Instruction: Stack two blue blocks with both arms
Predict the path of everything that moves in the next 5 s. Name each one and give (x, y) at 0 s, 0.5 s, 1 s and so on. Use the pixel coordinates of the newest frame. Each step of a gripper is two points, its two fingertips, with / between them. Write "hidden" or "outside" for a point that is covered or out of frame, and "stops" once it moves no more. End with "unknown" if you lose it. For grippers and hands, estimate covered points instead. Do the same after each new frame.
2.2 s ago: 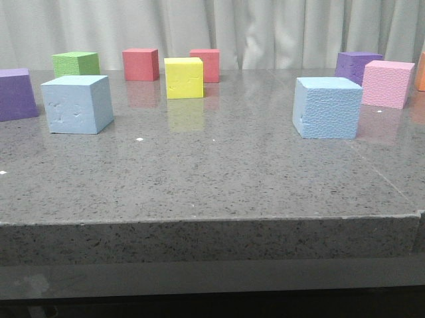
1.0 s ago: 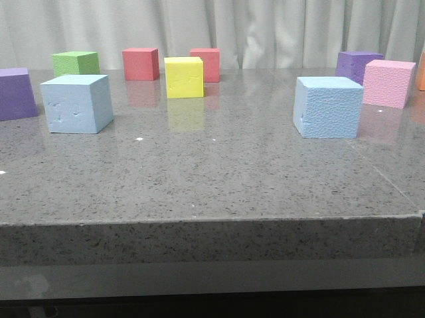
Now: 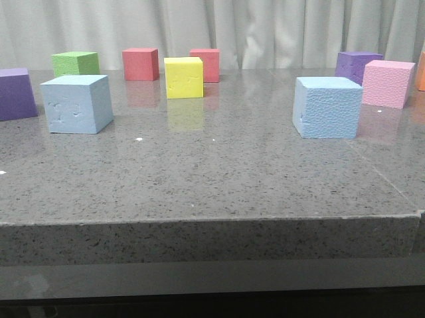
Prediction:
textured light blue block: (327, 107) (327, 107) (327, 107) (327, 107) (327, 107) (327, 107) (327, 107) (326, 105) (270, 84) (236, 105) (233, 110)
robot's right gripper: outside outside outside outside outside (305, 27)/(356, 33) (284, 67)/(338, 73) (286, 82)/(326, 85) (231, 59)/(273, 65) (198, 79)/(239, 83) (193, 83)/(242, 88)

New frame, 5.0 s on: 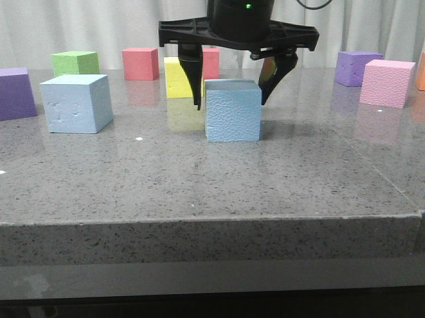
smooth light blue block: (77, 104) (77, 104) (77, 104) (77, 104) (77, 104) (77, 104) (77, 104) (77, 104) (77, 104) (77, 104) (87, 86)
robot's left gripper: outside outside outside outside outside outside outside outside (64, 46)/(108, 46) (75, 71)/(117, 71) (79, 71)/(113, 71)
robot's right gripper: (193, 83)/(242, 88) (189, 36)/(245, 44) outside outside outside outside stops

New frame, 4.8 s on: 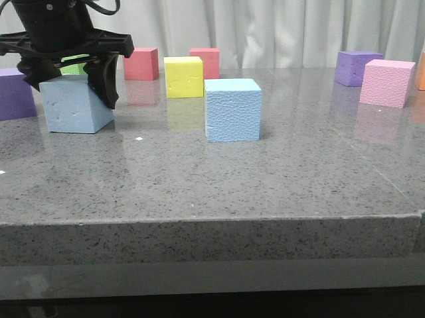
smooth light blue block: (77, 104) (102, 58) (214, 9) (226, 36) (235, 58) stops
robot's left gripper: (79, 71)/(113, 71) (108, 29)/(137, 33) outside outside/(261, 9) (257, 4)/(265, 22) outside/(268, 8) outside outside outside outside outside

